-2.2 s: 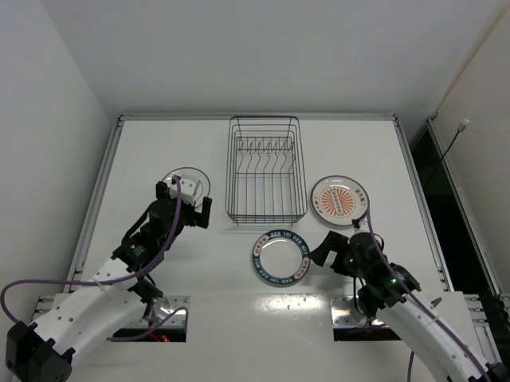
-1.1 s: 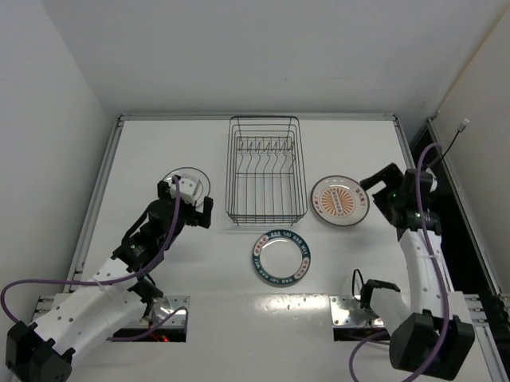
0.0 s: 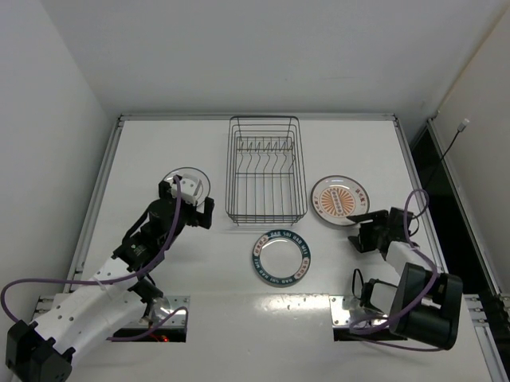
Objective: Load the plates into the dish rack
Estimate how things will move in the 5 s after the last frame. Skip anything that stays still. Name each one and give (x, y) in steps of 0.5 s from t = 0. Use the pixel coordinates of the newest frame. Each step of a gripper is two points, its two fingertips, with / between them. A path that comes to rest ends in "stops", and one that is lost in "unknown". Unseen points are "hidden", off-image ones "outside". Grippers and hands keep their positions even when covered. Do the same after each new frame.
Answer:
orange sunburst plate: (340, 201) (341, 197) (342, 191) (337, 152) (305, 144) (294, 147) (289, 148) stops
right gripper: (347, 217)/(348, 238) (348, 212)/(350, 224) (354, 204)/(356, 209) (347, 164)/(349, 167) (308, 154)/(311, 156) (290, 156)/(294, 157) (288, 164)/(295, 166) (307, 185)/(320, 187) (308, 241)/(322, 247) (298, 259)/(308, 271) (300, 260)/(307, 269)

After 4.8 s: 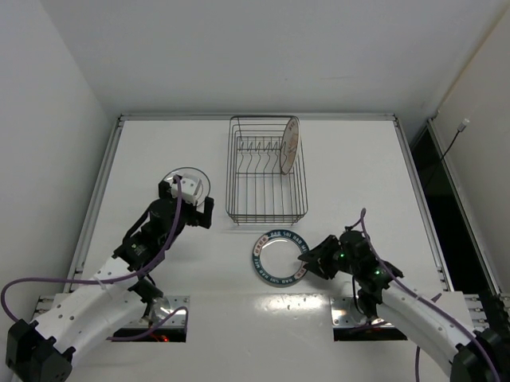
green-rimmed lettered plate: (281, 258) (291, 262) (295, 264) (296, 264) (291, 262) (290, 262) (294, 232) hidden hidden (282, 149) (282, 149)
left gripper: (163, 182)/(209, 197) (162, 182)/(208, 197) (162, 182)/(208, 197) (162, 182)/(208, 197) (161, 182)/(207, 197) (161, 182)/(207, 197) (161, 182)/(207, 197) (160, 182)/(206, 196) (160, 182)/(206, 196) (159, 182)/(206, 195) (156, 175)/(203, 179)
right gripper: (298, 258)/(304, 267) (303, 264)/(311, 273) (313, 252)/(325, 262) (319, 261)/(330, 272) (312, 269)/(317, 276) (311, 269)/(313, 273) (316, 238)/(318, 242) (295, 187)/(299, 189) (273, 158)/(278, 159) (274, 161)/(280, 162) (273, 168)/(287, 171)

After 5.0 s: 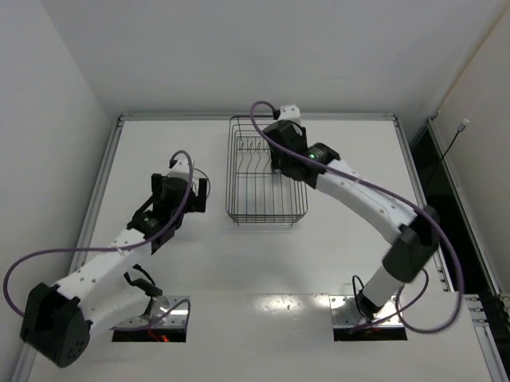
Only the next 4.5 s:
white plate with thin dark rim: (186, 189) (183, 189) (173, 188) (174, 184) (220, 127) (258, 114) (269, 135) (269, 148) stops
left gripper: (156, 174)/(203, 178) (175, 175)/(217, 184) (187, 178)/(202, 186) (187, 168)/(194, 173) (223, 123)/(229, 124) (255, 115)/(261, 112) (264, 132)/(268, 129) (266, 144)/(270, 140) (268, 149)/(279, 138) (242, 138)/(258, 151)
right gripper: (273, 168)/(287, 172) (294, 233)/(306, 234) (310, 244)/(321, 246) (321, 250)/(332, 254) (326, 262)/(336, 267) (323, 274)/(333, 278) (321, 276)/(331, 280) (320, 276)/(331, 280) (317, 261)/(334, 264) (318, 249)/(337, 250)

